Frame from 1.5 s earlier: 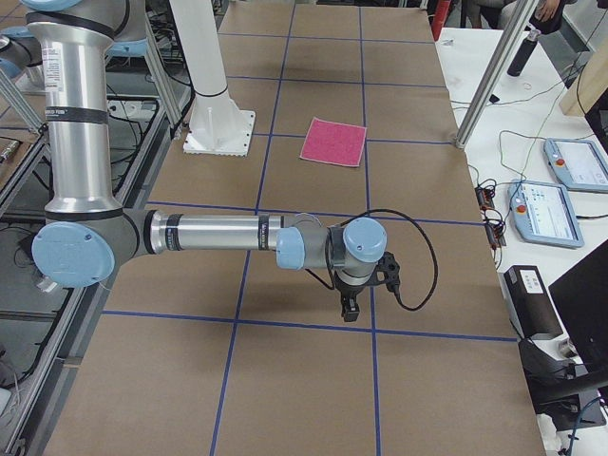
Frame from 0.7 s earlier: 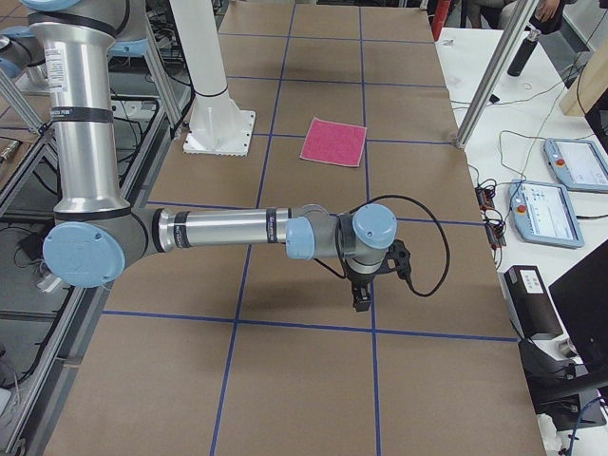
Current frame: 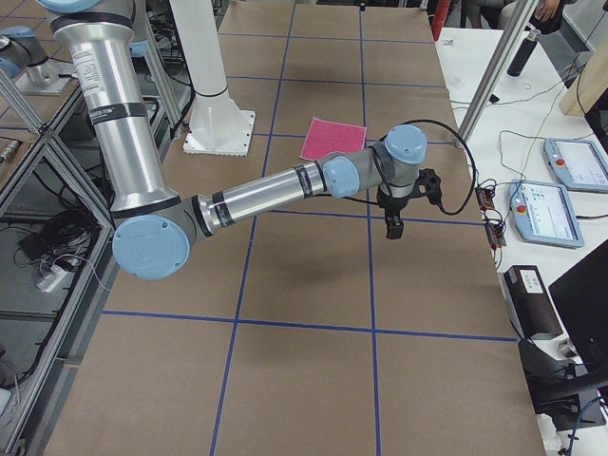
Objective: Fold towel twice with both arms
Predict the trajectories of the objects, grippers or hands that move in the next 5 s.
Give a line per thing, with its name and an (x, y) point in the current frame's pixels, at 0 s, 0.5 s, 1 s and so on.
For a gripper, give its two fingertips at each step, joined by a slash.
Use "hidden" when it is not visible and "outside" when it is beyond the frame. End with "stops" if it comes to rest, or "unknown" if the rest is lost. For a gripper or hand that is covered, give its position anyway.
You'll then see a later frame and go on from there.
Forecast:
robot's left gripper: outside/(361, 6) (359, 42)/(359, 47) (344, 77)/(348, 82) (326, 102)/(332, 108) (316, 112)/(321, 119) (315, 115)/(319, 123) (315, 118)/(319, 124) (315, 120)/(318, 125) (316, 122)/(317, 123) (317, 121)/(317, 121) (326, 112)/(326, 112)
robot's right gripper: (383, 211)/(390, 240) (379, 178)/(385, 204) (370, 169)/(375, 195) (363, 160)/(365, 186) (361, 148)/(361, 172) (360, 145)/(361, 169) (360, 144)/(361, 168) (360, 144)/(361, 168) (356, 144)/(357, 168) (350, 142)/(350, 165) (338, 134)/(335, 155)

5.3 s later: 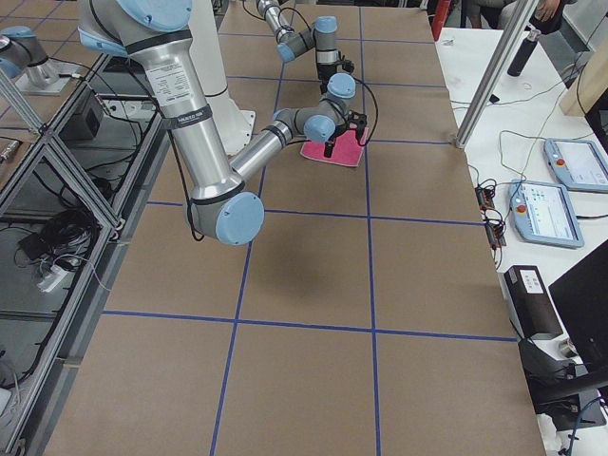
robot's right gripper: (332, 135)/(327, 155) (318, 132)/(312, 150) (308, 135)/(299, 152) (307, 139)/(298, 155) (306, 139)/(296, 155) (307, 138)/(297, 154) (309, 133)/(298, 150) (313, 136)/(300, 152) (314, 140)/(303, 153) (312, 141)/(301, 153) (309, 143)/(302, 150)

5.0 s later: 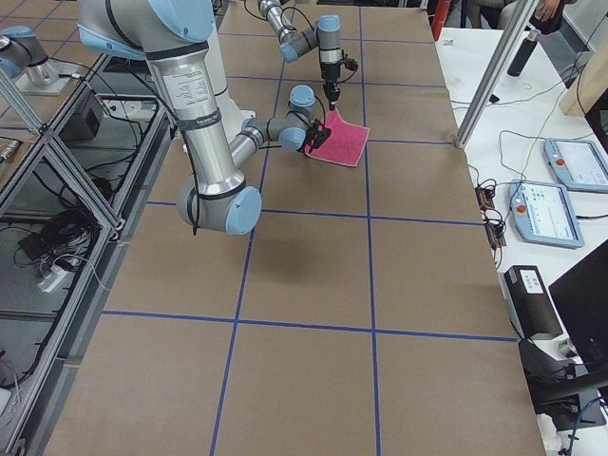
pink and grey towel: (337, 141) (339, 141) (341, 141) (344, 141) (347, 142) (350, 143) stops
robot's left gripper: (332, 109)/(332, 109) (332, 109)/(332, 109) (336, 107)/(337, 107) (343, 111)/(343, 111) (352, 111)/(352, 111) (361, 117)/(361, 117) (364, 117)/(364, 117) stops
robot's right gripper: (309, 143)/(302, 150) (307, 144)/(307, 144) (317, 140)/(316, 140) (329, 143)/(329, 143) (339, 147)/(339, 148) (346, 148)/(346, 148) (349, 150)/(348, 150) (350, 152)/(349, 152) (350, 155)/(350, 155) (351, 152)/(350, 152) (355, 147)/(347, 155)

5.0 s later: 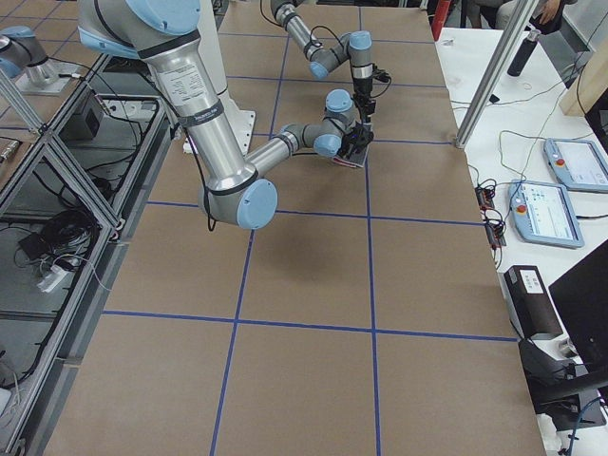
robot's left gripper: (364, 119)/(367, 120) (364, 114)/(372, 119) (371, 106)/(380, 111) stops
robot's right gripper: (355, 147)/(348, 154) (360, 140)/(345, 156) (353, 143)/(338, 158) (346, 146)/(329, 157) (343, 147)/(325, 157) (343, 150)/(327, 158) (342, 154)/(332, 159) (340, 155)/(334, 158) (337, 154)/(336, 154) (327, 140)/(326, 141) (307, 127)/(306, 127)

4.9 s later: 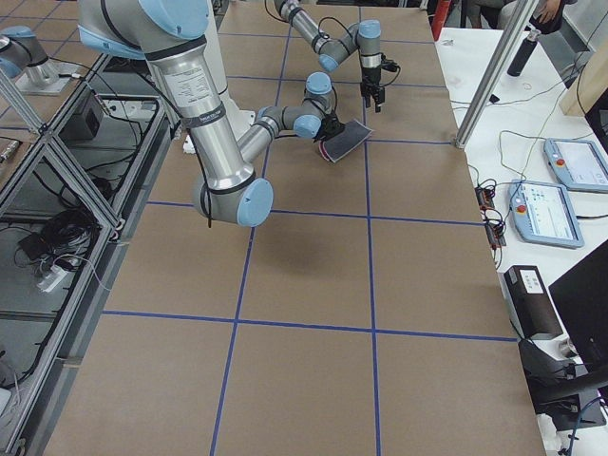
pink and grey towel: (345, 141) (336, 135) (326, 130) (319, 126) stops
robot's left gripper: (369, 106)/(378, 110) (369, 105)/(378, 110) (369, 105)/(378, 110) (371, 102)/(381, 107) (374, 90)/(385, 93) (353, 76)/(364, 80) (321, 93)/(328, 98) (301, 107)/(306, 113) (297, 111)/(301, 116) stops
robot's right gripper: (312, 132)/(312, 132) (301, 112)/(301, 113) (306, 102)/(299, 107) (316, 94)/(300, 106) (332, 110)/(316, 124) (354, 131)/(342, 149) (363, 138)/(354, 158) stops

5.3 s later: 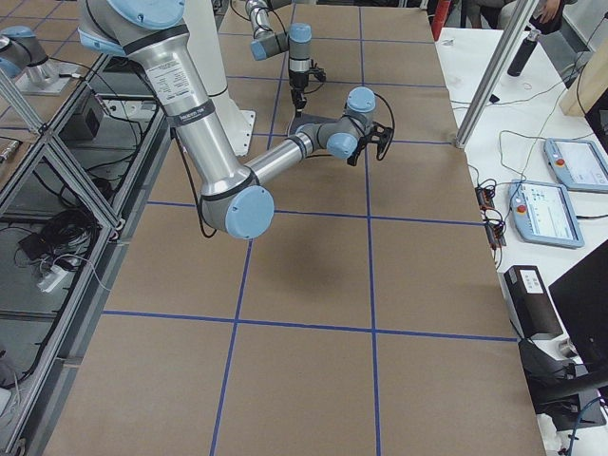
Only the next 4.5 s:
pink and grey towel: (319, 126) (325, 126) (329, 127) stops
robot's left gripper: (298, 115)/(298, 115) (316, 111)/(316, 111) (330, 117)/(331, 117) (335, 121)/(335, 121) (343, 122)/(343, 122) (348, 123)/(349, 123) (350, 121)/(350, 121) (354, 118)/(354, 118) stops

